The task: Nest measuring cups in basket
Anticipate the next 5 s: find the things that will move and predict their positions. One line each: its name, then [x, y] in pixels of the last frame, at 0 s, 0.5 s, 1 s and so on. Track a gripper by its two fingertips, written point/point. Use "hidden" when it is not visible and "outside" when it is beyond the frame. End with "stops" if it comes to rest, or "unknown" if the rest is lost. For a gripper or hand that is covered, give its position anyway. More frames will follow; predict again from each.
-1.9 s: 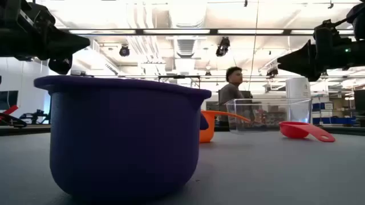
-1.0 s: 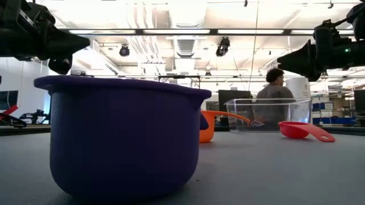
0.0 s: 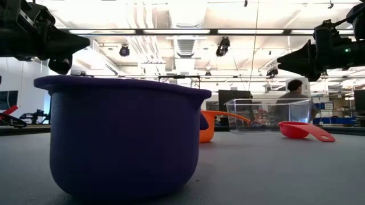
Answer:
robot's left gripper: [90, 43]/[90, 43] [90, 43]/[90, 43] [90, 43]/[90, 43] [90, 43]/[90, 43] [90, 43]/[90, 43] [90, 43]/[90, 43] [90, 43]/[90, 43] [90, 35]/[90, 35] [86, 11]/[86, 11] [105, 27]/[105, 27] [162, 27]/[163, 26]

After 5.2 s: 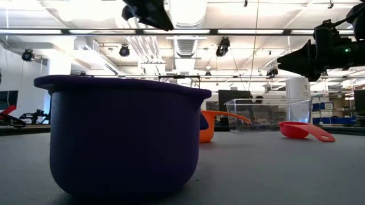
green measuring cup: hidden hidden hidden hidden hidden hidden hidden hidden [181, 91] [195, 88] [196, 100]
robot's left gripper: [169, 32]/[172, 31] [189, 72]/[199, 73] [209, 91]/[220, 93] [201, 100]/[212, 103] [178, 110]/[186, 115] [169, 122]/[177, 126] [171, 125]/[172, 125] [175, 111]/[175, 111] [187, 75]/[187, 75] [200, 83]/[200, 83] [198, 86]/[202, 85]

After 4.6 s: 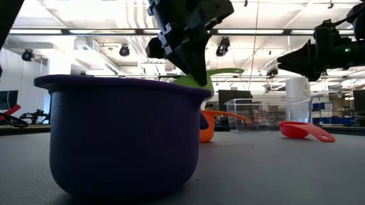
green measuring cup: [197, 87] [196, 104] [195, 120] stops
robot's left gripper: [200, 84]/[200, 84] [196, 87]/[203, 85] [178, 62]/[184, 66] [154, 38]/[157, 33] [156, 19]/[158, 15] outside outside outside outside outside outside
robot's right gripper: [278, 67]/[279, 71] [278, 67]/[279, 71] [278, 67]/[279, 71] [278, 67]/[279, 71] [278, 67]/[279, 71] [278, 67]/[279, 71] [278, 64]/[279, 73] [278, 56]/[278, 68] [279, 49]/[278, 61] [279, 18]/[275, 33] [276, 68]/[275, 78]

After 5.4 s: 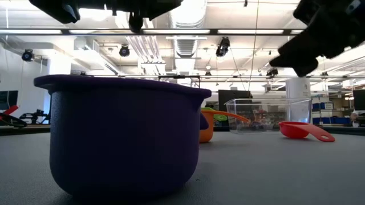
purple measuring cup: [124, 136] [124, 136] [124, 136] [124, 136] [124, 136] [124, 136] [116, 136] [84, 134] [88, 134] stops
robot's left gripper: [181, 3]/[182, 1] [182, 7]/[183, 5] [182, 9]/[183, 7] [182, 8]/[183, 6] [186, 17]/[187, 15] [198, 21]/[199, 19] [199, 22]/[200, 20] [198, 25]/[200, 24] [199, 23]/[200, 21] [200, 20]/[201, 17] [200, 20]/[201, 17]
robot's right gripper: [277, 49]/[269, 59] [252, 54]/[243, 64] [239, 69]/[229, 78] [236, 50]/[226, 63] [237, 22]/[223, 41] [253, 12]/[233, 33] [237, 69]/[217, 79] [193, 127]/[182, 114] [190, 120]/[179, 102] [175, 110]/[166, 92] [171, 114]/[161, 97]

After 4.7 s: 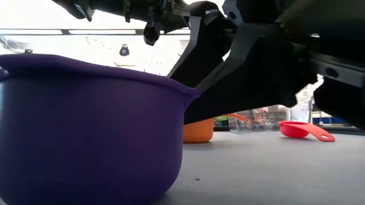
purple measuring cup: [88, 134] [88, 134] [85, 134] [85, 134] [85, 134] [85, 134] [85, 134] [85, 134] [85, 134] [83, 135] [81, 136]
robot's left gripper: [200, 20]/[201, 17] [200, 20]/[201, 17] [200, 20]/[201, 18] outside outside outside outside [125, 67]/[108, 61] [112, 109]/[91, 112] [167, 106]/[160, 113] [171, 17]/[171, 11]
robot's right gripper: [176, 115]/[164, 97] [167, 112]/[157, 95] [164, 114]/[154, 98] [234, 80]/[222, 70] [275, 24]/[262, 31] outside outside/[260, 2] outside/[261, 4] outside/[261, 5] outside/[261, 4] outside/[255, 8]

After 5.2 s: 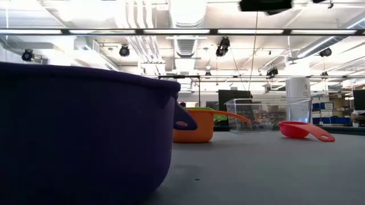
purple measuring cup: [81, 136] [81, 136] [80, 136] [80, 136] [86, 108] [121, 100] [133, 84] [188, 58] [198, 80] [197, 97] [196, 115]
robot's right gripper: outside/[239, 8] [222, 14]/[178, 31] [194, 113]/[154, 109] [199, 128]/[155, 122] [183, 129]/[168, 126] [173, 131]/[172, 130] [178, 70]/[178, 70] [220, 54]/[220, 54] [223, 71]/[223, 70] [224, 82]/[224, 79] [231, 96]/[229, 86]

